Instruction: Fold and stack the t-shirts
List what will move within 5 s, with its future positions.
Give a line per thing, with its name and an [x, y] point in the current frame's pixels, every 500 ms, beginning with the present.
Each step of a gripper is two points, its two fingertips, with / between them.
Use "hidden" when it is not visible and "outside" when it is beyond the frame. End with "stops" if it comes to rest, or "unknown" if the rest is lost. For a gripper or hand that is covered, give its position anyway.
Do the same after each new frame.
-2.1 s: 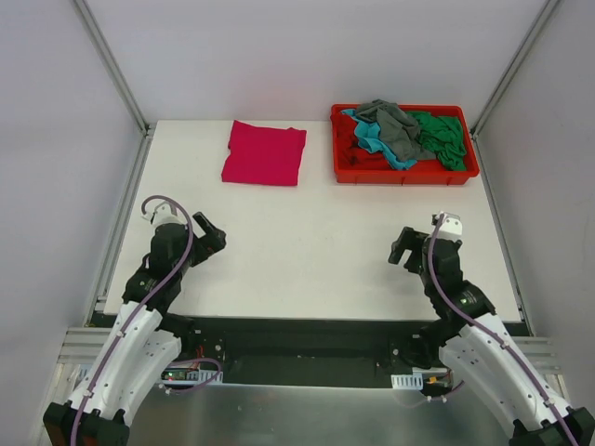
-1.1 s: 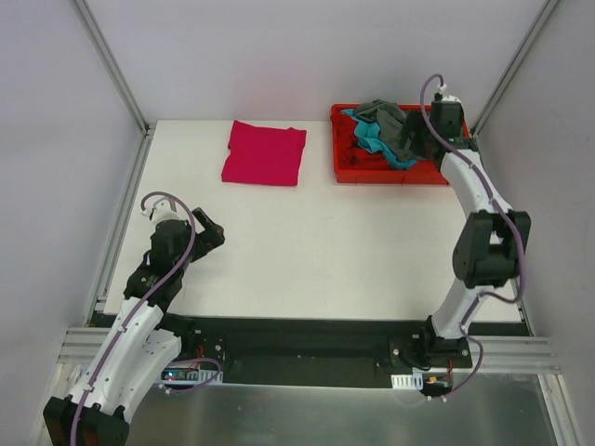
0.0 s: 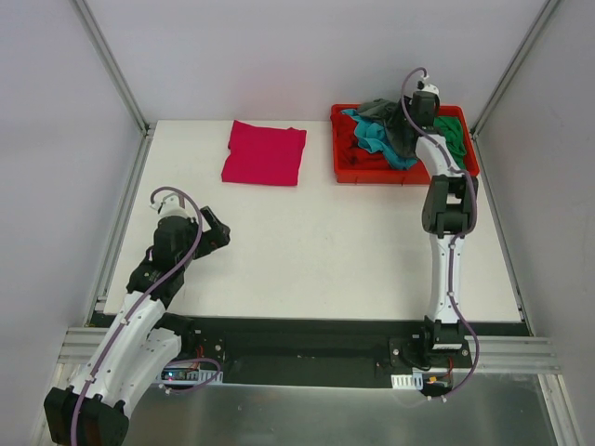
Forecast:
teal t-shirt: [377, 140] [377, 140] [377, 140] [383, 137] [391, 119] [392, 127] [390, 138] stops
grey t-shirt: [397, 126] [399, 128] [399, 128] [406, 116] [424, 82] [427, 104] [423, 136] stops
robot's right gripper: [391, 119]/[401, 123] [425, 89]/[426, 89] [387, 118]/[407, 125] [401, 123]/[403, 123] [438, 60]/[440, 60] [424, 103]/[426, 104] [423, 134]/[450, 144] [406, 115]/[437, 119] [388, 145]/[408, 146] [391, 127]/[414, 128] [396, 139]/[397, 139]

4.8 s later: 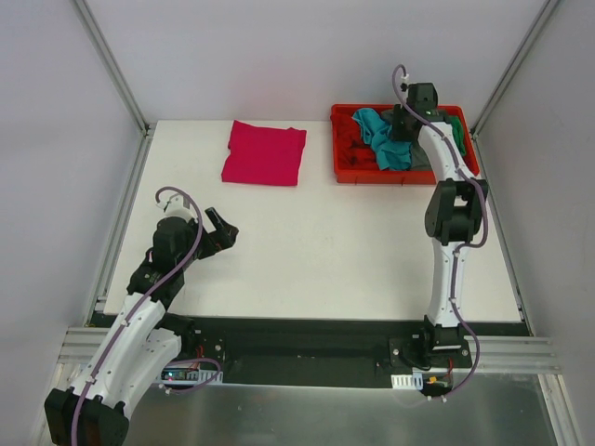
teal t-shirt: [386, 139] [391, 131] [379, 105] [323, 231] [339, 269] [370, 257] [370, 257] [356, 250] [332, 212] [298, 220] [293, 236]
robot's left gripper: [208, 238]/[236, 228] [210, 237]/[237, 228] [212, 235]/[238, 227] [212, 238]/[238, 229] [210, 244]/[237, 233] [235, 253]/[260, 243] [272, 262]/[294, 259] [281, 251]/[282, 251] [190, 167]/[192, 167] [169, 171]/[170, 170] [219, 179]/[219, 179]
robot's right gripper: [394, 138]/[401, 138] [403, 94]/[403, 94] [398, 35]/[398, 35] [342, 86]/[342, 86] [431, 192]/[431, 192] [440, 216]/[442, 217] [451, 225]/[455, 227] [453, 228]/[454, 229] [467, 193]/[467, 194] [448, 199]/[449, 200] [416, 234]/[419, 236]

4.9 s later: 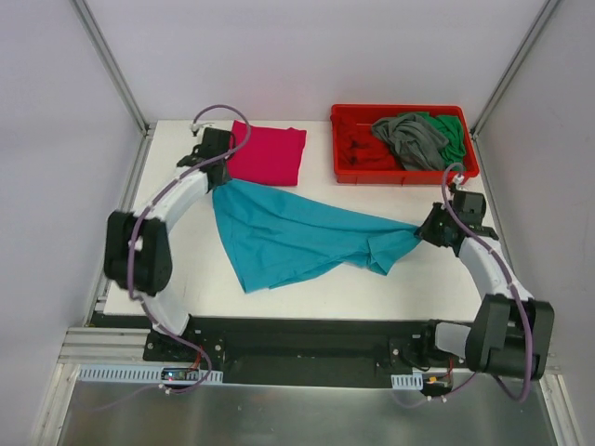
teal t-shirt: [293, 236] [293, 234] [293, 234] [293, 234] [293, 234] [293, 234] [291, 233] [293, 234] [294, 235] [301, 222] [311, 203]
robot's left gripper: [213, 179]/[214, 178] [213, 177]/[243, 172] [225, 262]/[252, 253] [244, 277]/[255, 273] [246, 280]/[254, 276] [250, 274]/[251, 274] [244, 258]/[245, 257] [232, 255]/[233, 255] [226, 252]/[226, 252] [225, 222]/[225, 222] [171, 157]/[172, 157]
robot's right gripper: [417, 232]/[418, 233] [421, 222]/[447, 233] [367, 238]/[393, 237] [366, 244]/[391, 242] [368, 245]/[394, 242] [365, 247]/[389, 243] [384, 249]/[404, 247] [415, 254]/[427, 257] [423, 265]/[427, 267] [429, 231]/[429, 231] [497, 154]/[497, 154]

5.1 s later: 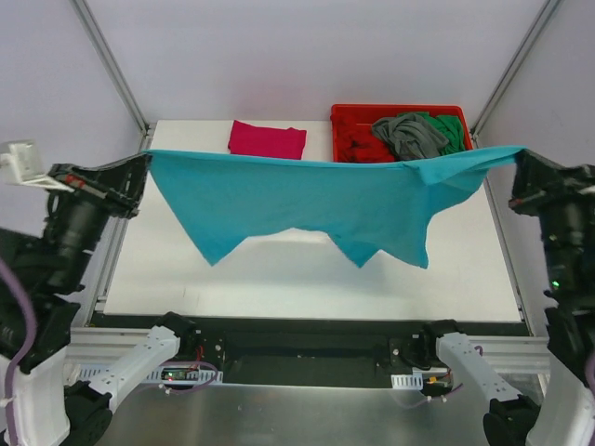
teal t-shirt: [314, 198] [302, 239] [311, 250] [313, 262] [313, 266] [311, 272] [309, 277] stops
robot's left gripper: [147, 150]/[148, 150] [107, 135]/[108, 135] [210, 141]/[211, 141] [237, 183]/[237, 183] [232, 193]/[233, 193] [230, 202]/[231, 202] [216, 198]/[217, 198] [220, 209]/[220, 209] [217, 210]/[217, 210] [203, 223]/[229, 209] [213, 205]/[238, 190]
robot's right gripper: [525, 148]/[525, 148] [584, 145]/[584, 145] [432, 131]/[432, 131] [392, 169]/[392, 169] [392, 185]/[392, 185] [393, 224]/[393, 224] [396, 243]/[396, 243] [389, 259]/[389, 259] [386, 273]/[387, 273] [368, 282]/[391, 282] [358, 241]/[388, 241]

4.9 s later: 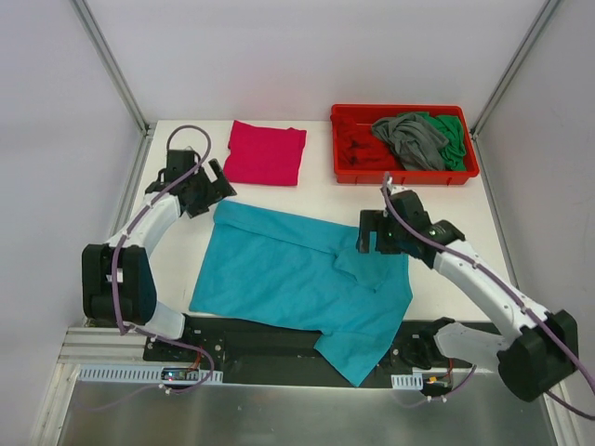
teal t-shirt: [308, 281] [309, 282] [314, 285] [314, 285] [316, 281] [318, 262] [319, 251] stops
robot's left gripper: [210, 207]/[235, 192] [230, 221]/[254, 207] [213, 237]/[239, 222] [215, 231]/[243, 217] [226, 239]/[254, 227] [227, 221]/[253, 208] [230, 212]/[256, 199] [214, 244]/[240, 228] [203, 288]/[217, 275] [205, 294]/[211, 289] [209, 293]/[215, 288]
robot's right gripper: [358, 245]/[389, 245] [360, 235]/[387, 243] [369, 232]/[396, 242] [364, 235]/[393, 239] [354, 266]/[384, 267] [357, 237]/[385, 238] [358, 226]/[386, 225] [377, 235]/[406, 239] [379, 246]/[408, 252] [380, 248]/[409, 255] [382, 249]/[411, 258]

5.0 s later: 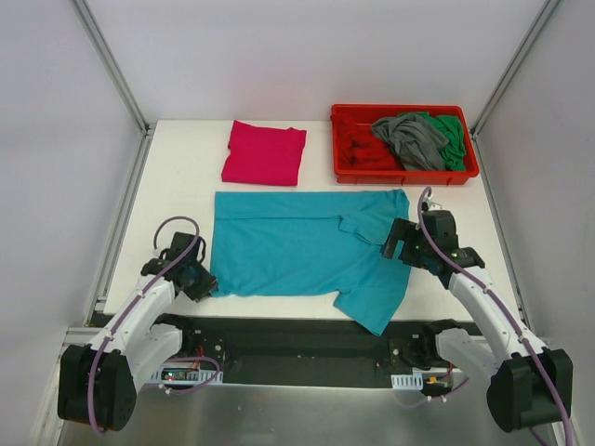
teal t-shirt: [319, 251] [319, 251] [320, 249] [320, 249] [320, 249] [318, 245] [315, 239] [314, 230] [312, 225] [312, 222] [310, 219]
robot's left gripper: [210, 293]/[215, 288] [212, 288]/[213, 287] [211, 275]/[211, 274] [211, 273]/[212, 273] [211, 273]/[212, 273] [211, 273]/[212, 272] [213, 253]/[214, 252] [212, 234]/[213, 234] [214, 218]/[215, 217] stops
robot's right gripper: [382, 249]/[411, 258] [381, 253]/[411, 261] [354, 308]/[382, 301] [359, 332]/[385, 327] [367, 332]/[379, 331] [378, 324]/[378, 324] [380, 277]/[380, 277] [380, 230]/[380, 230] [383, 210]/[383, 210] [377, 197]/[377, 197] [375, 194]/[376, 194]

